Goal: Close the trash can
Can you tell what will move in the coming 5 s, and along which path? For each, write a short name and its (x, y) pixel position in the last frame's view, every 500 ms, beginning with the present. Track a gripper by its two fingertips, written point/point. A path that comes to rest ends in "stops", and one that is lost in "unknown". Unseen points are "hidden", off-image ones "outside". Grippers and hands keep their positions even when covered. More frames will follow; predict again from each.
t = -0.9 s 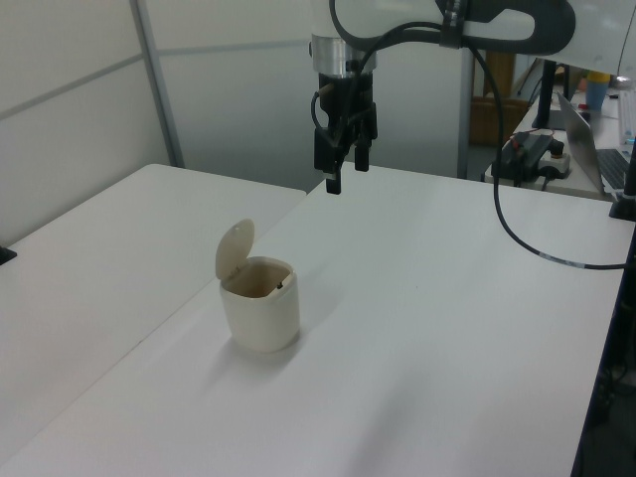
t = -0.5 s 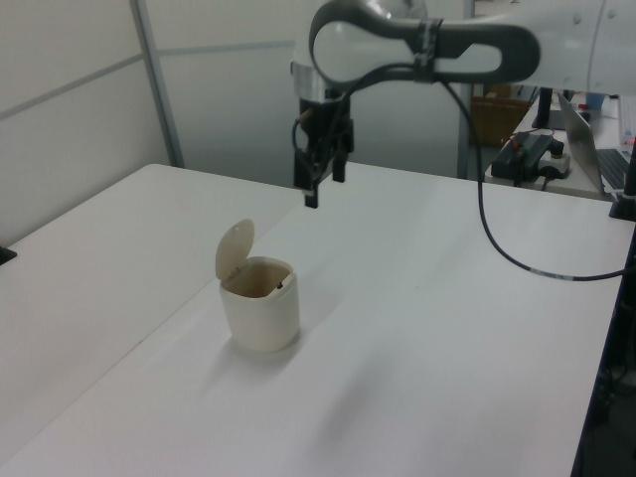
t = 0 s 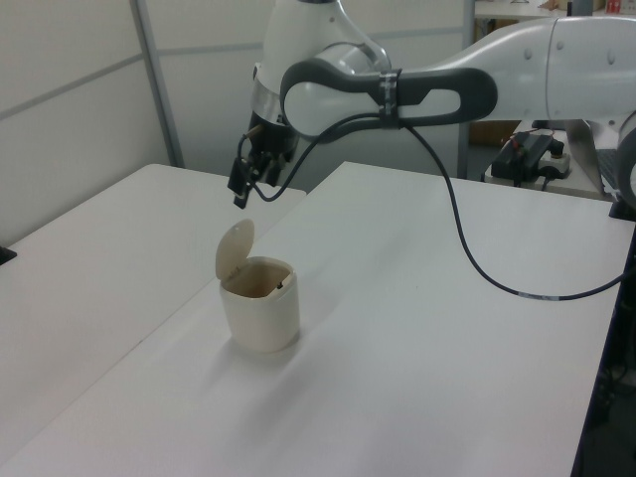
cream trash can lid: (235, 249) (235, 249) (235, 249) (242, 255) (251, 271) (256, 277) stops
gripper: (270, 184)/(241, 204) (241, 192)/(219, 207) (224, 218)/(221, 220) (243, 236)/(243, 236) (271, 259)/(271, 259) (281, 278)/(281, 278) (281, 279)/(281, 279) (282, 241)/(274, 251) (334, 213)/(313, 239) (347, 210)/(324, 238) (350, 207)/(326, 236)

